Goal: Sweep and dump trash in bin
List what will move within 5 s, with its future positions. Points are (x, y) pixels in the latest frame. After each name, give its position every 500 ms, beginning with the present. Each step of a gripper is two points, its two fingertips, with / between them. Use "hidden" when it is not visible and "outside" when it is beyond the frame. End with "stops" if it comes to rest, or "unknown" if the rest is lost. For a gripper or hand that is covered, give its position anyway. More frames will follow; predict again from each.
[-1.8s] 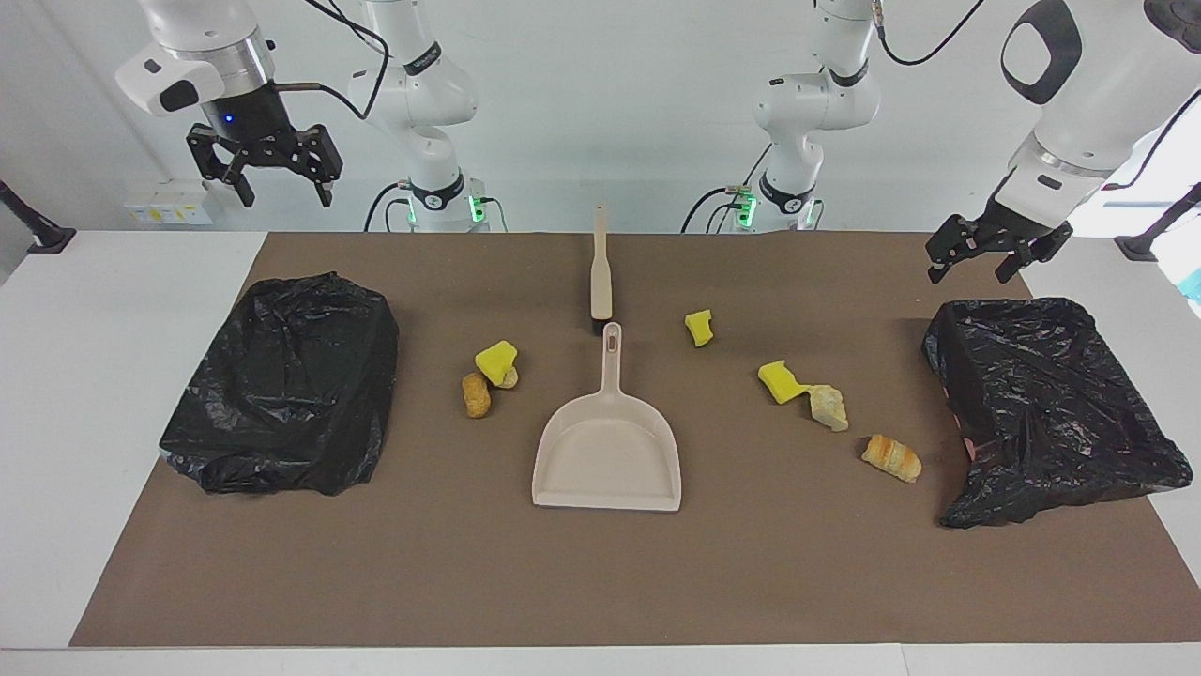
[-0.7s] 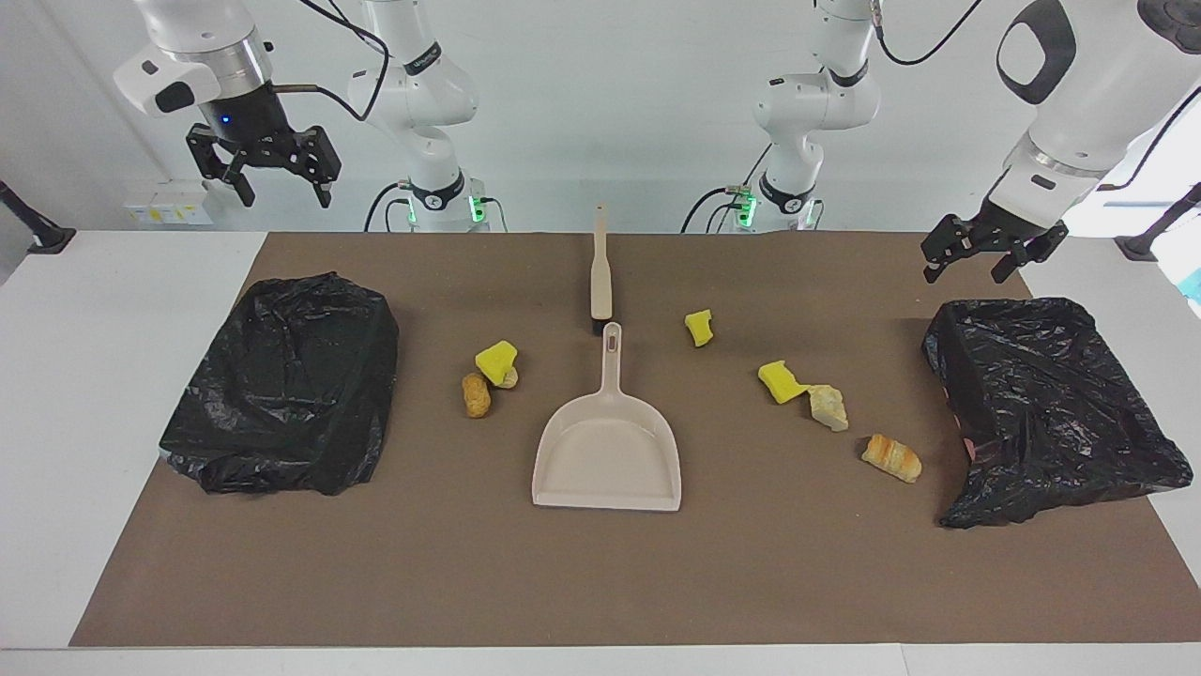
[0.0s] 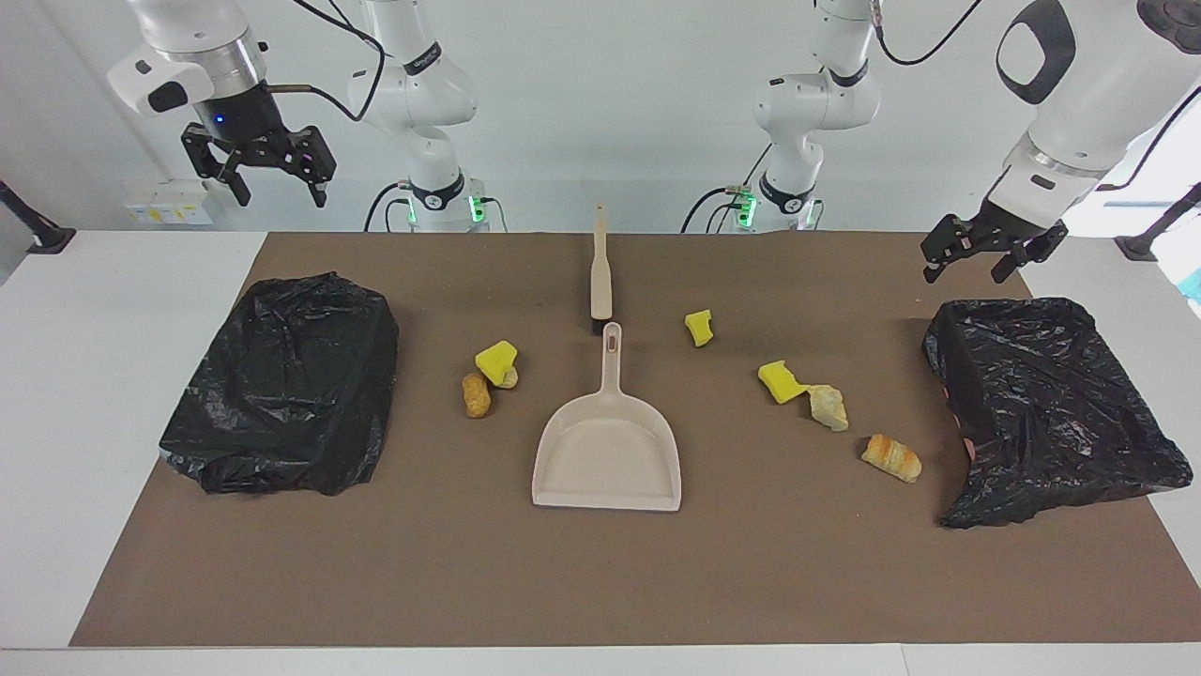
beige hand brush: (600, 278) (600, 278) (600, 278) (600, 278) (600, 278) (600, 278) (600, 278) (600, 278) (598, 278) (608, 280) (631, 288)
robot's left gripper: (933, 278)/(996, 277) (929, 278)/(992, 278) (878, 273)/(942, 279) (785, 251)/(847, 257) (703, 233)/(760, 238) (630, 236)/(680, 239) (581, 235)/(625, 239) (574, 234)/(616, 238) (585, 242)/(607, 243) (602, 245)/(615, 245) (643, 263)/(655, 261)

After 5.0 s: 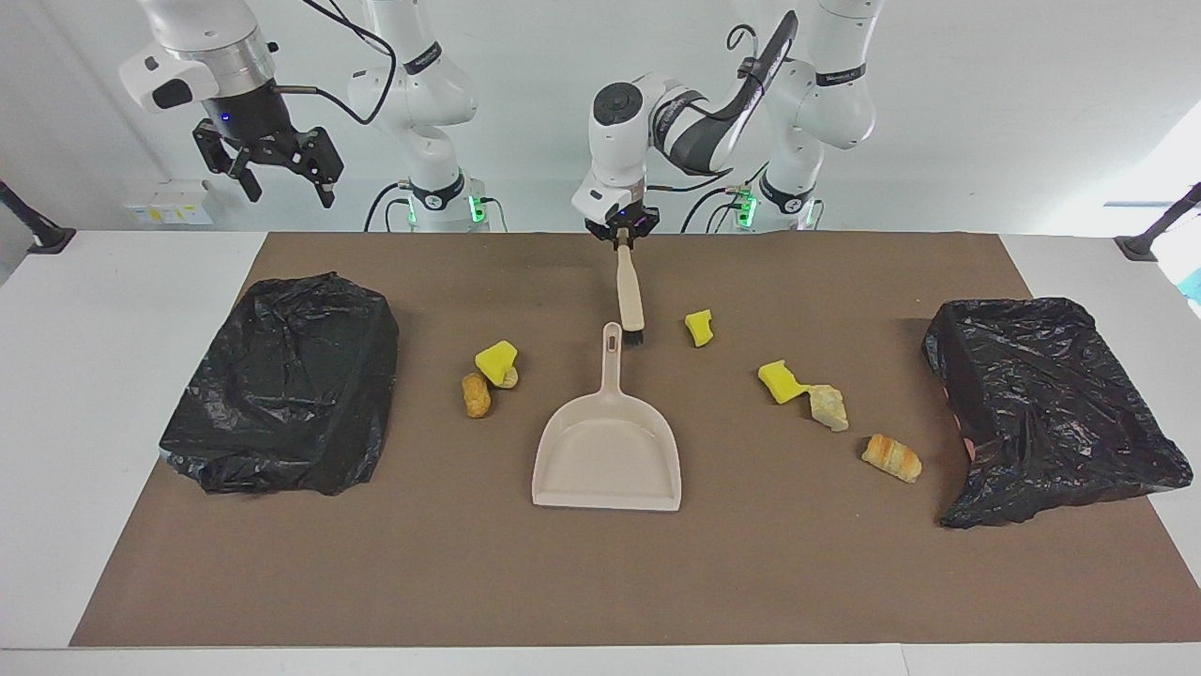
beige dustpan: (608, 441) (608, 441) (608, 441) (608, 441) (608, 441) (608, 441) (598, 435) (593, 400) (607, 345) (616, 318) (618, 324)
beige hand brush: (629, 287) (736, 338) (844, 375) (921, 410) (931, 427) (912, 418) (888, 383) (869, 356) (841, 349) (835, 366) (820, 379)
large yellow sponge piece: (781, 381) (781, 381) (781, 381) (781, 381) (781, 381) (781, 381) (766, 378) (750, 374) (729, 370) (716, 368) (714, 368)
pale beige food lump: (828, 406) (828, 406) (828, 406) (828, 406) (828, 406) (824, 406) (807, 400) (790, 395) (769, 392) (755, 391) (753, 389)
striped bread roll: (891, 456) (891, 456) (891, 456) (891, 456) (885, 453) (866, 441) (839, 415) (821, 399) (800, 394) (786, 392) (784, 391)
robot's left gripper: (642, 263)/(654, 261) (713, 294)/(727, 291) (818, 330)/(833, 328) (905, 365)/(921, 363) (916, 382)/(932, 384) (926, 360)/(940, 366) (911, 327)/(924, 334) (887, 308)/(900, 315) (839, 303)/(853, 308) (849, 323)/(864, 326) (811, 339)/(825, 342)
robot's right gripper: (261, 199)/(328, 206) (305, 229)/(371, 234) (439, 315)/(500, 319) (557, 349)/(611, 353) (587, 367)/(638, 371) (604, 370)/(624, 372) (584, 373)/(602, 372) (540, 310)/(556, 302) (549, 276)/(559, 265) (537, 278)/(544, 266) (549, 302)/(556, 290)

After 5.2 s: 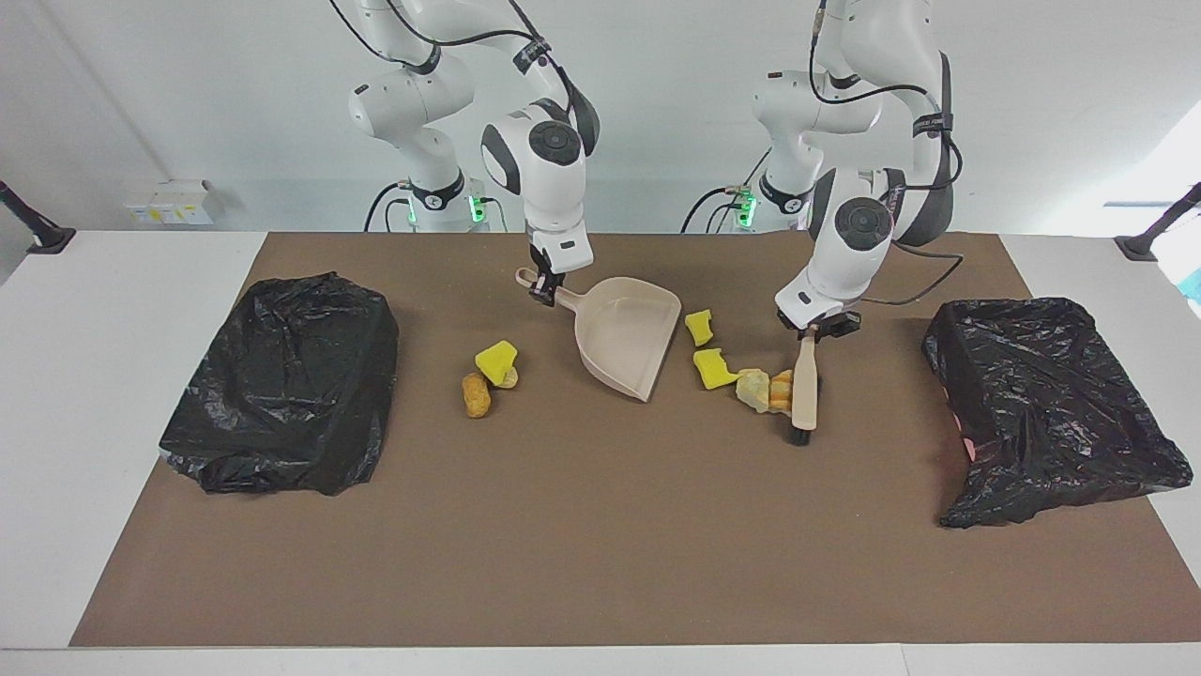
beige dustpan: (619, 330) (629, 336) (629, 336) (629, 336) (629, 336) (629, 336) (626, 335) (587, 324) (444, 306) (378, 303) (238, 315)
beige hand brush: (805, 379) (807, 379) (799, 368) (726, 345) (685, 327) (709, 335) (731, 343) (750, 346) (692, 313) (678, 298) (666, 293)
small yellow sponge piece: (698, 327) (700, 327) (700, 327) (700, 327) (666, 312) (661, 314) (656, 314) (620, 303) (489, 285) (427, 283) (291, 302)
large yellow sponge piece: (713, 368) (713, 368) (709, 368) (645, 340) (614, 325) (618, 321) (616, 317) (575, 302) (437, 279) (375, 277) (243, 291)
pale beige food lump: (753, 389) (753, 389) (748, 387) (677, 364) (634, 351) (618, 351) (608, 349) (562, 336) (410, 317) (344, 316) (210, 325)
striped bread roll: (783, 391) (783, 391) (778, 389) (705, 362) (660, 347) (647, 350) (639, 350) (596, 339) (450, 323) (385, 322) (251, 337)
robot's left gripper: (802, 338)/(815, 340) (801, 338)/(815, 340) (785, 327)/(798, 327) (717, 301)/(729, 302) (647, 265)/(659, 267) (669, 283)/(682, 283) (723, 309)/(736, 307) (727, 308)/(740, 306) (666, 270)/(678, 269) (650, 253)/(662, 252) (660, 271)/(696, 268)
robot's right gripper: (550, 305)/(556, 294) (559, 315)/(565, 304) (559, 316)/(565, 304) (559, 316)/(565, 304) (559, 316)/(565, 304) (560, 316)/(565, 304) (557, 312)/(564, 301) (504, 284)/(514, 273) (343, 259)/(358, 247) (184, 245)/(203, 235) (145, 256)/(162, 245)

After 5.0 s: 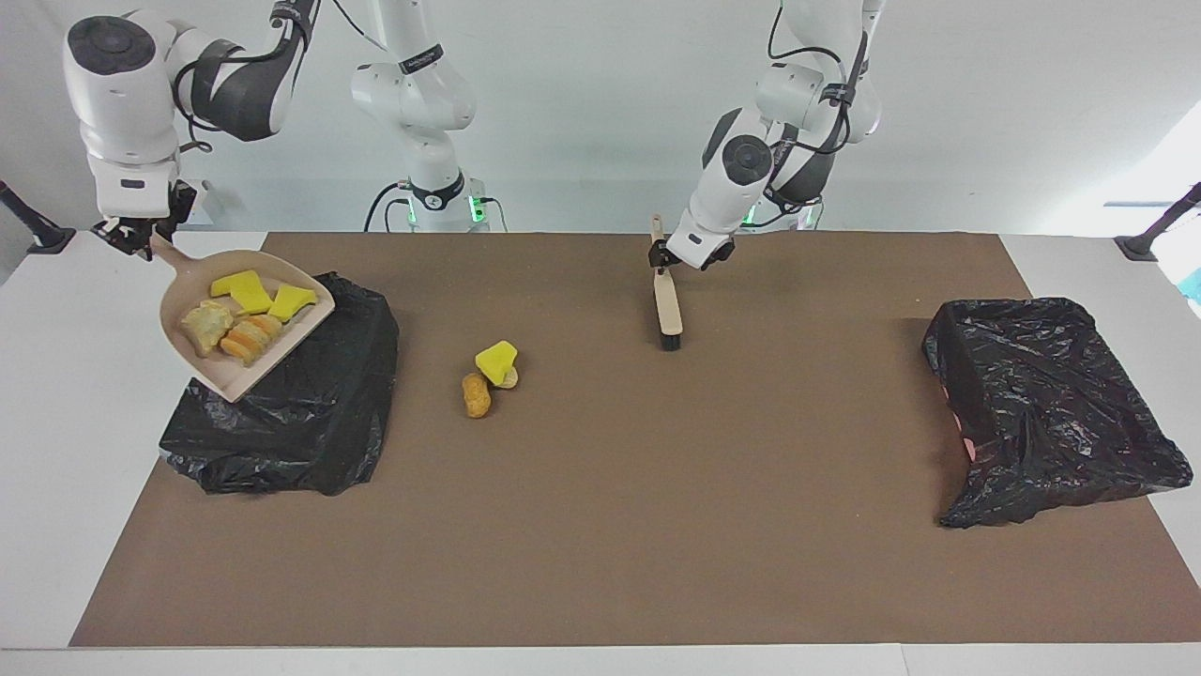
beige dustpan: (238, 315) (246, 315) (242, 314) (250, 313) (255, 309) (276, 313) (329, 324) (440, 350) (522, 387) (687, 468) (692, 468)
small yellow sponge piece: (291, 302) (319, 306) (328, 312) (334, 304) (355, 302) hidden hidden (355, 302) stops
large yellow sponge piece: (242, 291) (283, 306) (308, 323) (326, 325) (353, 323) hidden hidden (353, 323) stops
pale beige food lump: (208, 325) (283, 347) (332, 368) (334, 370) (332, 370) (332, 370) hidden (332, 370) stops
striped bread roll: (250, 336) (327, 361) (315, 361) (318, 361) (315, 361) (315, 361) hidden (315, 361) stops
robot's left gripper: (659, 271)/(695, 267) (724, 303)/(770, 299) (824, 311)/(877, 311) (888, 282)/(948, 281) (894, 284)/(955, 283) (895, 284)/(957, 283) (894, 284)/(956, 284) (897, 283)/(961, 285) stops
robot's right gripper: (145, 255)/(162, 245) (151, 264)/(164, 251) (144, 265)/(156, 251) (153, 263)/(163, 248) (154, 253)/(166, 239) (147, 246)/(163, 233) (253, 239)/(275, 231) (422, 267)/(444, 264) (591, 358)/(610, 356) (662, 392)/(680, 391) (663, 386)/(695, 384)

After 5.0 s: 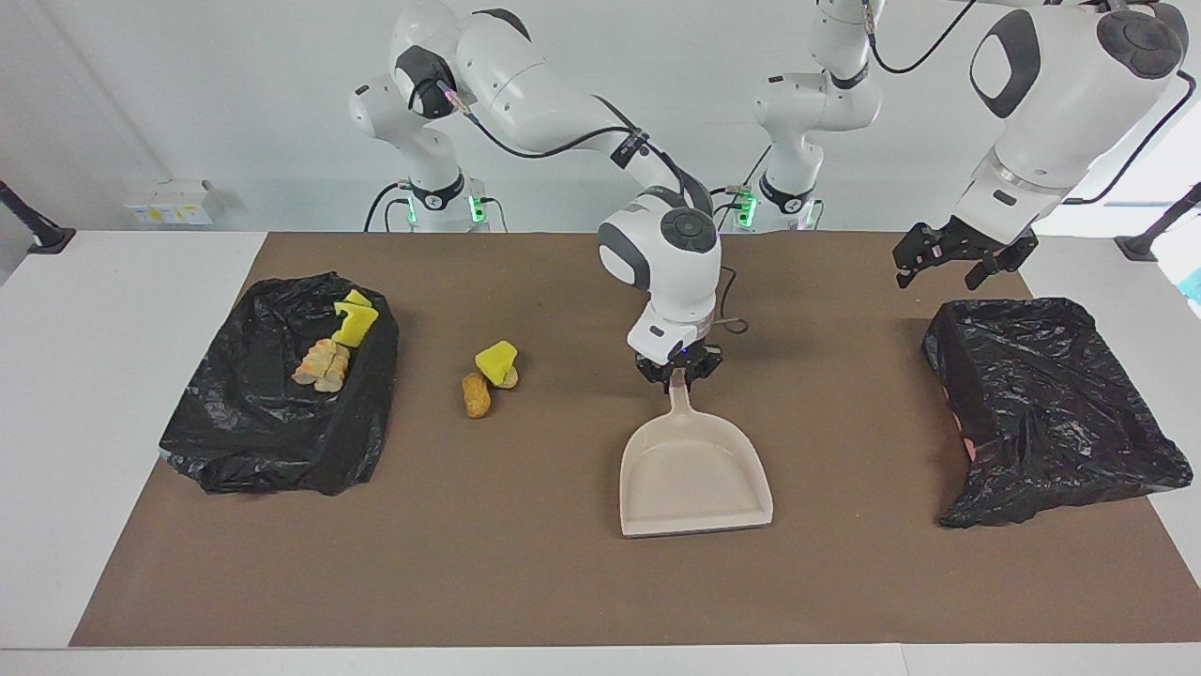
beige dustpan: (692, 468) (692, 468) (692, 468) (692, 468) (692, 468) (692, 468) (692, 468) (693, 468) (700, 469) (721, 465) (721, 436)
beige hand brush: hidden (666, 293) (666, 293) (666, 293) (666, 293) (666, 292) (658, 284) (596, 260) (494, 289) (452, 332) (451, 346)
robot's left gripper: (905, 284)/(969, 284) (900, 283)/(963, 285) (841, 295)/(905, 300) (743, 352)/(803, 356) (681, 388)/(737, 390) (661, 388)/(714, 388) (663, 379)/(706, 378) (665, 375)/(694, 374) (677, 379)/(695, 379) (725, 368)/(743, 371) (755, 336)/(772, 343)
robot's right gripper: (663, 387)/(695, 384) (643, 301)/(697, 295) (645, 246)/(692, 238) (633, 246)/(676, 240) (642, 249)/(671, 244) (652, 248)/(664, 246) (619, 220)/(631, 218) (569, 204)/(583, 204) (477, 240)/(492, 241) (439, 281)/(454, 282) (449, 289)/(463, 290)

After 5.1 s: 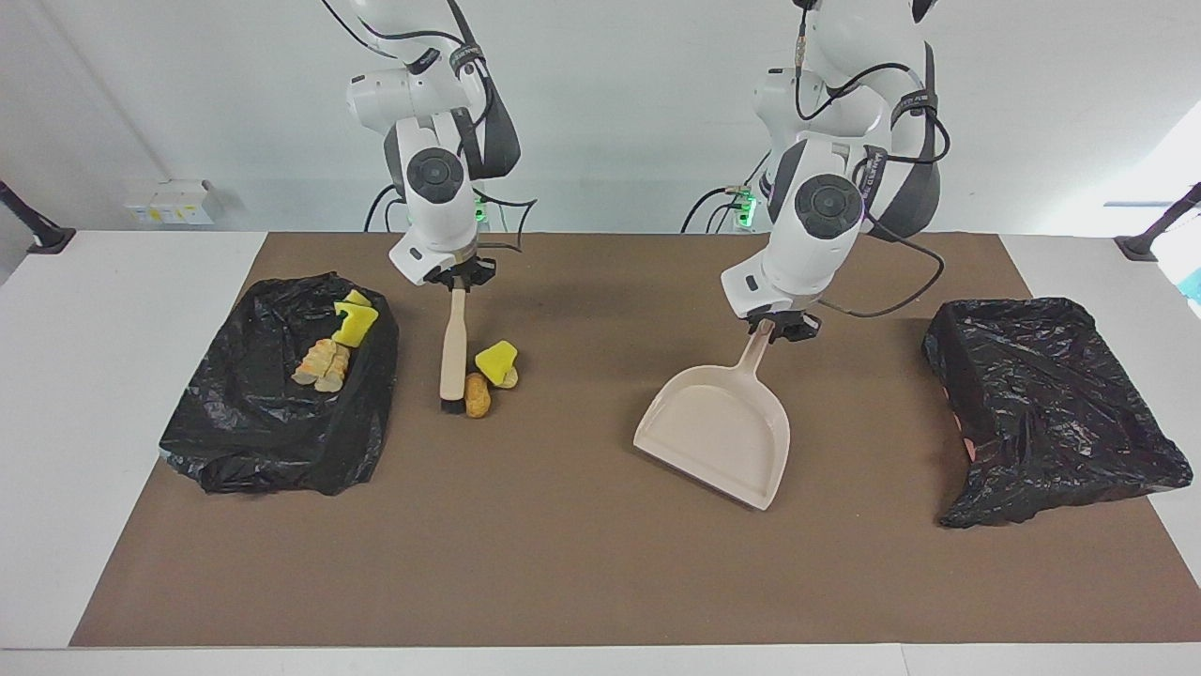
beige dustpan: (719, 426) (711, 422) (674, 384) (644, 358) (636, 354) (632, 361) (644, 370) (692, 385) (766, 383) (841, 378) (940, 345)
beige hand brush: (454, 347) (460, 347) (481, 343) (530, 339) (562, 333) (582, 325) (544, 313) (544, 298) (589, 285) (603, 290) (601, 291)
yellow and green sponge piece: (495, 361) (499, 359) (518, 353) (568, 341) (621, 339) (642, 354) (656, 366) (703, 379) (775, 378) (848, 373) (945, 341)
golden brown nugget: (477, 394) (479, 394) (496, 392) (551, 389) (581, 390) (609, 395) (626, 406) (679, 425) (759, 428) (833, 422) (936, 386)
small tan ginger piece: (505, 376) (505, 376) (514, 368) (557, 358) (587, 359) (625, 371) (639, 382) (690, 398) (765, 396) (839, 391) (937, 358)
robot's left gripper: (754, 332)/(771, 339) (739, 318)/(754, 327) (739, 301)/(749, 314) (724, 314)/(730, 328) (717, 314)/(723, 328) (712, 328)/(717, 341) (726, 339)/(732, 352) (779, 352)/(786, 366) (864, 348)/(874, 363) (954, 343)/(964, 359) (1045, 315)/(1056, 331)
robot's right gripper: (455, 288)/(469, 289) (463, 288)/(477, 289) (495, 285)/(508, 285) (527, 286)/(540, 286) (567, 282)/(580, 281) (580, 264)/(593, 263) (511, 263)/(526, 262) (547, 232)/(560, 232) (582, 230)/(594, 230) (594, 242)/(606, 242) (593, 245)/(615, 243)

